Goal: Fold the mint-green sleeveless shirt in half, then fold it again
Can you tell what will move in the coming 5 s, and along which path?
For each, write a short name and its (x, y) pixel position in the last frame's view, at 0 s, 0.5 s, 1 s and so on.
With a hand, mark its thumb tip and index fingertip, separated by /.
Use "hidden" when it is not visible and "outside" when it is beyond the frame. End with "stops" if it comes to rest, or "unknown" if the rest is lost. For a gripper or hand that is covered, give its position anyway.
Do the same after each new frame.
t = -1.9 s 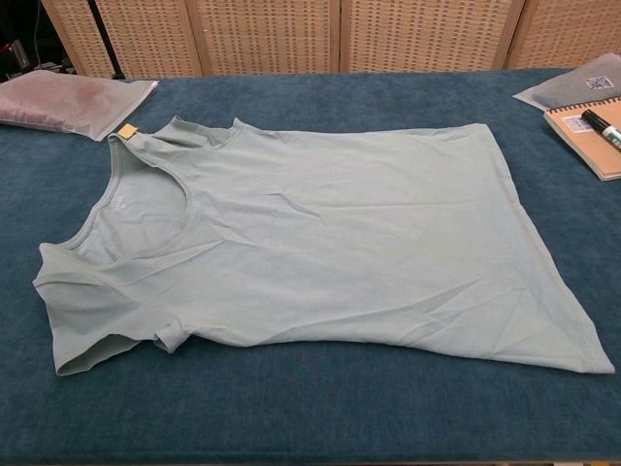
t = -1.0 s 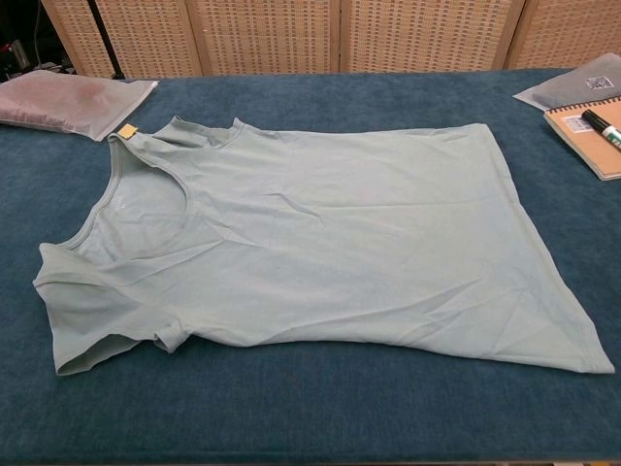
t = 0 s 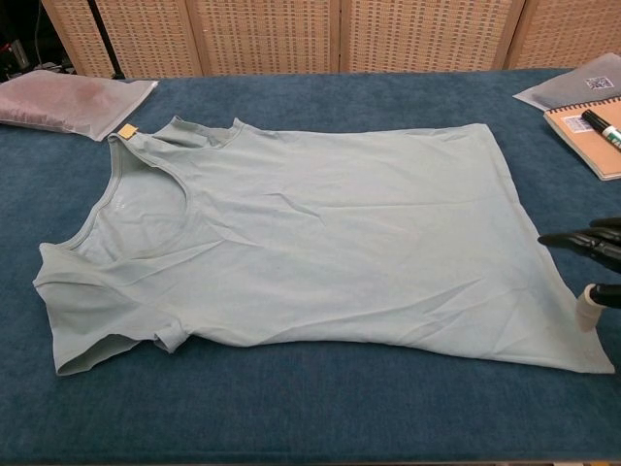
left robot hand: outside outside outside outside outside outside outside (4, 359)/(20, 316) (30, 363)/(43, 320) (61, 363)/(69, 326) (79, 338)/(81, 327)
right robot hand: (619, 374)/(585, 328) (619, 375)/(584, 331) (619, 376)/(580, 336) (603, 364)/(582, 346) (594, 355)/(587, 350) (594, 352)/(588, 348) (597, 348)/(591, 344) (603, 339)/(597, 334) (607, 334)/(601, 328) stops

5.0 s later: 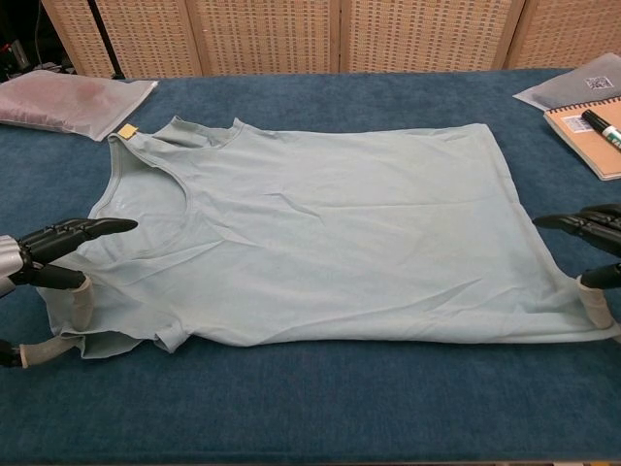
mint-green shirt: (314, 241) (314, 241) (314, 242) (314, 244) (313, 263) (311, 293) (310, 326) (308, 350) (306, 342) (301, 300) (296, 271)
left robot hand: (79, 338)/(81, 327) (75, 335)/(77, 326) (63, 332)/(64, 323) (41, 344)/(44, 333) (12, 371)/(13, 358) (0, 410)/(0, 397) (0, 449)/(0, 440) (0, 464)/(0, 464) (0, 410)/(0, 405) (13, 263)/(13, 251) (62, 185)/(63, 174)
right robot hand: (609, 331)/(604, 325) (609, 332)/(604, 326) (609, 337)/(603, 331) (614, 355)/(607, 349) (619, 395)/(617, 388) (619, 441)/(619, 437) (619, 464)/(619, 464) (619, 464)/(619, 464) (619, 418)/(619, 414) (613, 275)/(609, 267) (566, 196)/(560, 188)

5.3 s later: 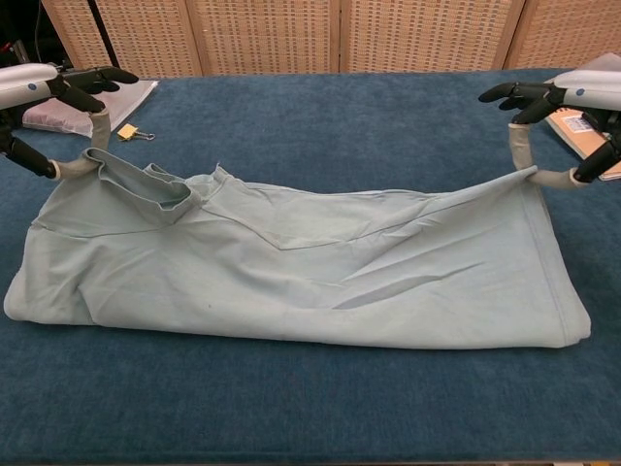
mint-green shirt: (294, 260) (291, 245) stops
left robot hand: (98, 162)/(99, 151) (96, 147)/(97, 136) (108, 156)/(109, 145) (113, 161)/(121, 145) (104, 159)/(127, 127) (85, 157)/(118, 108) (49, 188)/(103, 123) (45, 209)/(114, 145) (71, 209)/(133, 164) (81, 210)/(130, 178) (84, 208)/(119, 188)
right robot hand: (530, 176)/(524, 168) (532, 172)/(519, 155) (550, 211)/(501, 149) (586, 200)/(529, 111) (619, 189)/(571, 96) (619, 187)/(594, 92) outside outside outside outside outside

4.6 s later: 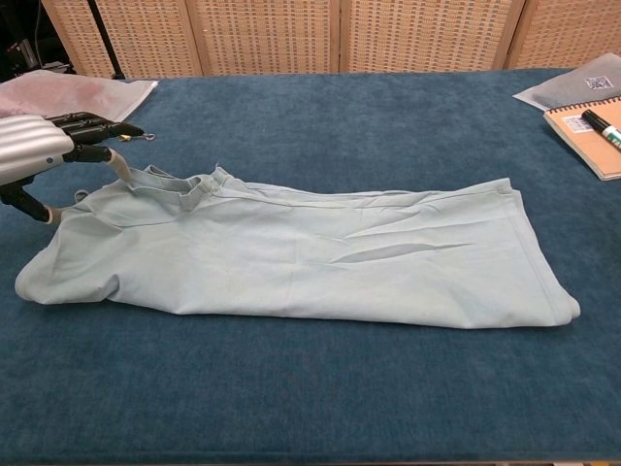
mint-green shirt: (293, 249) (294, 249) (294, 249) (292, 249) (270, 242) (197, 231) (133, 225) (83, 219) (103, 204) (130, 199) (152, 209)
left robot hand: (82, 211)/(129, 181) (85, 207)/(117, 190) (87, 204)/(105, 197) (84, 200)/(93, 196) (59, 189)/(69, 183) (0, 173)/(7, 166) outside outside (2, 64)/(8, 54) (77, 95)/(85, 89) (158, 136)/(167, 133)

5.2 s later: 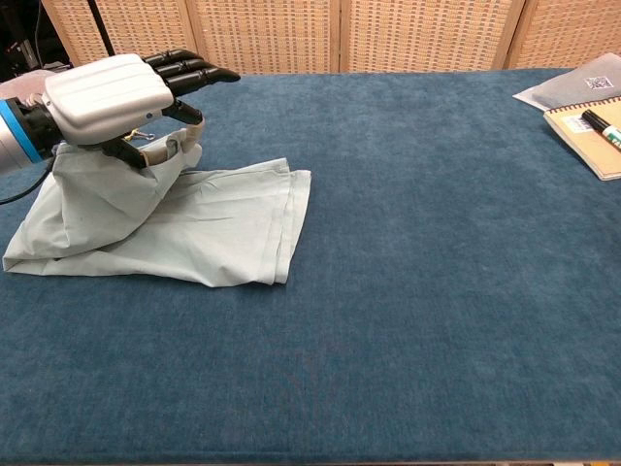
left robot hand: (179, 149)/(187, 147) (206, 163)/(215, 161) (223, 179)/(278, 116) (220, 134)/(264, 30) (81, 160)/(136, 71) (115, 186)/(171, 97) (173, 200)/(236, 110) (197, 213)/(266, 125) (205, 222)/(276, 136) (186, 188)/(244, 90) (207, 183)/(244, 78)

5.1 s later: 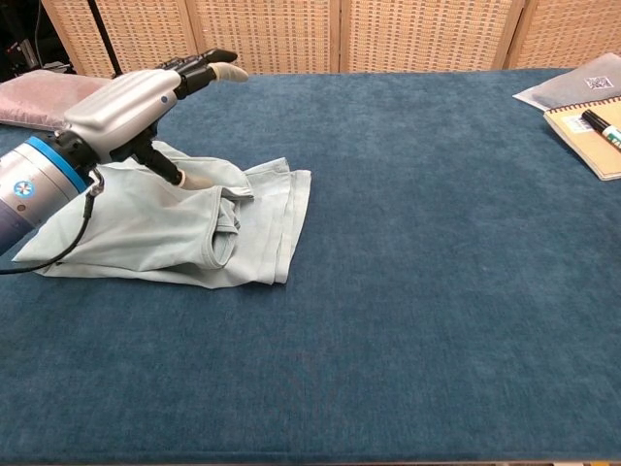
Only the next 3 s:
left robot hand: (213, 184)/(246, 78) (181, 192)/(184, 93) (179, 186)/(172, 99) (180, 194)/(170, 112) (173, 178)/(160, 92) (121, 113)/(100, 30) (64, 67)/(39, 0)

